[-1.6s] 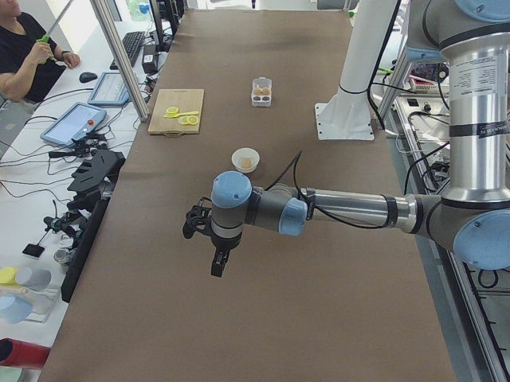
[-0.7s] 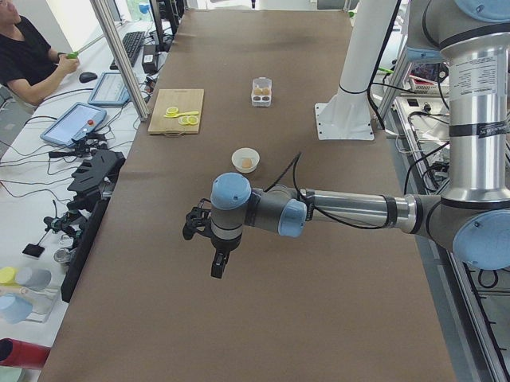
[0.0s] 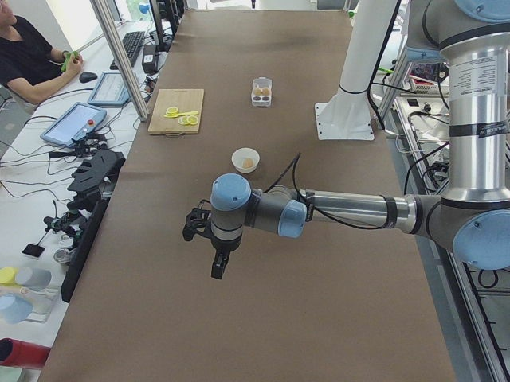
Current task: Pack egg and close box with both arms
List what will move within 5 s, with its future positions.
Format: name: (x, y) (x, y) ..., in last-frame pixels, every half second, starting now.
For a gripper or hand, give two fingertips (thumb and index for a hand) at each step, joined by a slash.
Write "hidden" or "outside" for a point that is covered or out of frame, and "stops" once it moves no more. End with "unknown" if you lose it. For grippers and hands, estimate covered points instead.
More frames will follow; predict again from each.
robot's left gripper: (220, 274)/(229, 248) (218, 272)/(228, 245) (217, 273)/(226, 247) (210, 268)/(220, 242) (203, 231)/(208, 206) (218, 175)/(217, 154) (234, 158)/(229, 142) (241, 158)/(236, 144) (248, 161)/(242, 149) (248, 163)/(243, 152) (249, 165)/(244, 155)

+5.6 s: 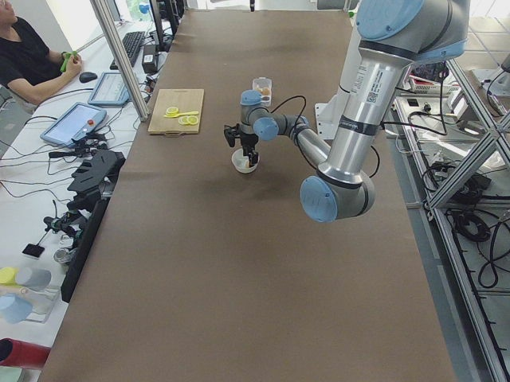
brown egg: (249, 164) (249, 164) (249, 163) (249, 162) (248, 161) (246, 159) (239, 144) (232, 126) (237, 117) (241, 108) (242, 96)
hand on the right: (73, 59)/(79, 64) (73, 59)/(79, 64) (73, 59)/(79, 64) (73, 59)/(79, 64) (61, 49)/(64, 50) (48, 39)/(48, 36) (39, 31)/(37, 26) (31, 24)/(29, 19) (30, 26)/(28, 20) (28, 28)/(27, 22) (24, 25)/(24, 14)
robot's left gripper: (251, 167)/(246, 156) (252, 168)/(247, 157) (253, 168)/(248, 159) (253, 168)/(249, 160) (253, 167)/(250, 159) (252, 164)/(249, 158) (245, 156)/(242, 149) (236, 131)/(232, 123) (236, 113)/(233, 105) (243, 112)/(242, 104) (244, 99)/(243, 91)

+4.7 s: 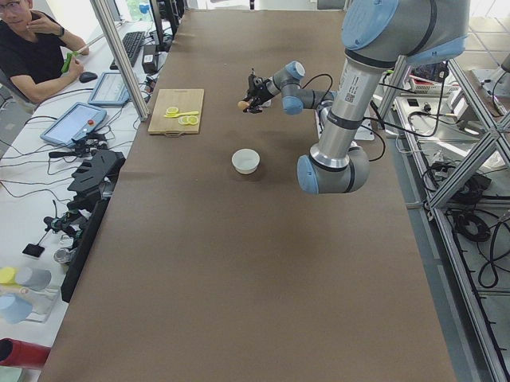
brown egg: (242, 105) (242, 91) (241, 89) (242, 87) (245, 89) (249, 92) (252, 92) (254, 91) (254, 90) (254, 91) (256, 94)
hand on the right: (28, 29)/(26, 22) (21, 23)/(23, 9) (20, 17)/(22, 5) (20, 12)/(21, 2) (21, 12)/(22, 3) stops
robot's left gripper: (244, 109)/(243, 101) (243, 97)/(242, 89) (241, 93)/(241, 85) (243, 93)/(243, 85) (246, 93)/(246, 85) (249, 98)/(249, 90) (253, 97)/(252, 89) (256, 96)/(256, 89) (255, 95)/(255, 88) (253, 95)/(253, 86) (249, 90)/(249, 81)

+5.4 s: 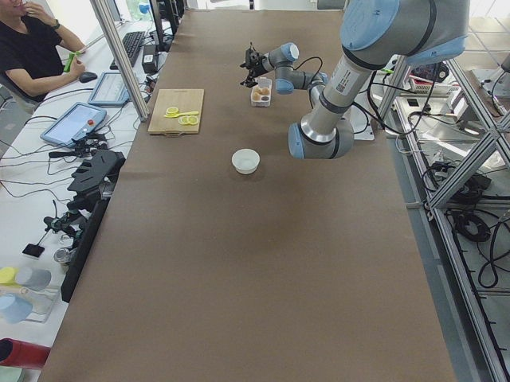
robot's left gripper: (241, 83)/(241, 69) (234, 87)/(234, 70) (245, 97)/(242, 82) (247, 96)/(245, 91) (244, 95)/(244, 95) (241, 95)/(241, 95) stops
robot's right gripper: (254, 13)/(254, 11) (251, 13)/(251, 10) (246, 13)/(246, 11) (240, 12)/(241, 10) (239, 11)/(241, 9) (243, 16)/(246, 16) (247, 27)/(252, 28) (255, 47)/(260, 49) (259, 59)/(263, 59) (258, 67)/(260, 68) (258, 71)/(261, 74)

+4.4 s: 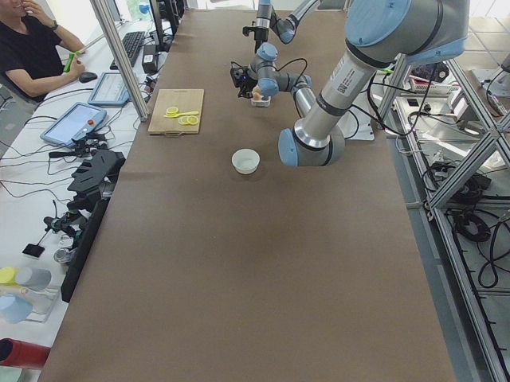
robot's right gripper: (258, 65)/(260, 66) (258, 71)/(261, 73) (259, 73)/(261, 76) (261, 75)/(263, 78) (261, 75)/(264, 79) (262, 76)/(264, 79) stops

